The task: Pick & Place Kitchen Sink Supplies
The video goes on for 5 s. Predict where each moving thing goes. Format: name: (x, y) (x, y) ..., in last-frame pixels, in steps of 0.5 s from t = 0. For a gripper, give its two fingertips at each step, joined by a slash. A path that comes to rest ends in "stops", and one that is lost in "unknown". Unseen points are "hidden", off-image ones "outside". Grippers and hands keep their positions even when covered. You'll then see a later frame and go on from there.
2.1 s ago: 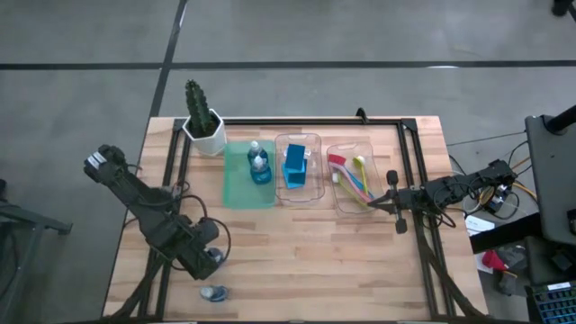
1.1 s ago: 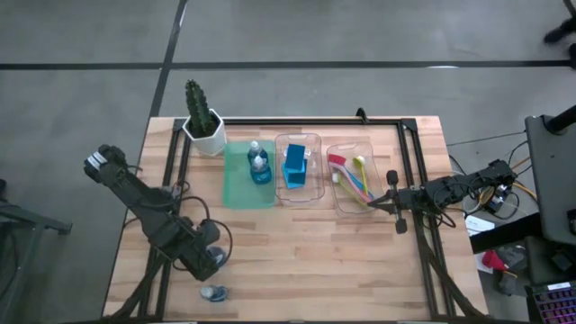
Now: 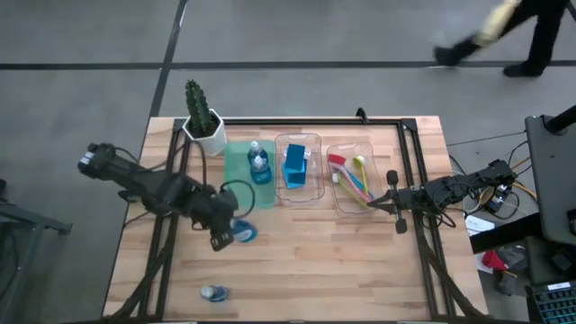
blue dish soap bottle: (240, 230) (255, 193) (254, 176) (258, 174) (261, 174) (261, 174) (261, 176) (263, 180) stops
robot's left gripper: (230, 221)/(233, 228) (242, 182)/(245, 189) (245, 165)/(248, 172) (253, 167)/(255, 175) (258, 169)/(259, 177) (259, 167)/(260, 175) (258, 169)/(260, 177) (259, 171)/(261, 179) (259, 173)/(260, 181) (259, 171)/(261, 183) (246, 171)/(250, 183)

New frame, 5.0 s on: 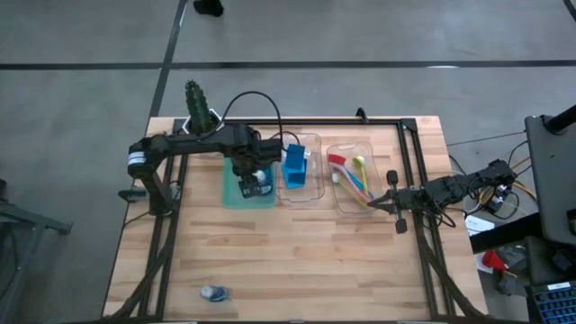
robot's left gripper: (246, 171)/(250, 183) (238, 176)/(243, 188) (235, 194)/(240, 206) (234, 225)/(239, 238) (217, 258)/(223, 271) (207, 280)/(211, 293) (206, 282)/(210, 295) (205, 283)/(211, 301) (209, 286)/(214, 304) (207, 289)/(212, 304) (212, 291)/(214, 300)

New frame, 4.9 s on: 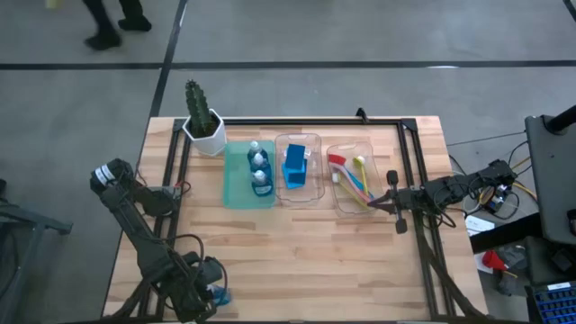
blue dish soap bottle: (216, 294) (226, 283) (242, 265) (251, 233) (257, 198) (257, 184) (257, 187) (258, 186) (260, 189) stops
robot's left gripper: (210, 292)/(213, 302) (222, 282)/(225, 291) (239, 259)/(242, 268) (252, 227)/(253, 236) (252, 181)/(255, 190) (251, 180)/(254, 189) (255, 186)/(257, 195) (256, 186)/(259, 194) (258, 187)/(261, 195) (259, 186)/(262, 195) (262, 177)/(266, 190)

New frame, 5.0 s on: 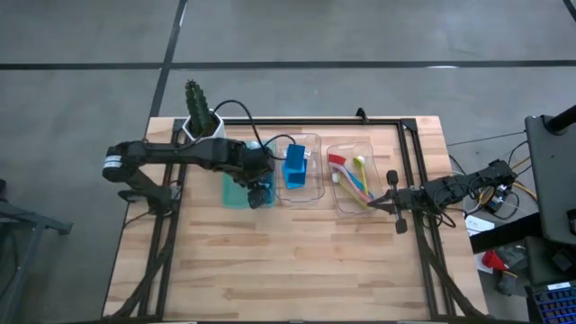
robot's left gripper: (262, 177)/(266, 190) (258, 173)/(261, 184) (260, 192)/(260, 192) (239, 192)/(239, 192) (232, 193)/(231, 193) (220, 182)/(220, 182) (221, 183)/(221, 184) (224, 187)/(224, 187) stops

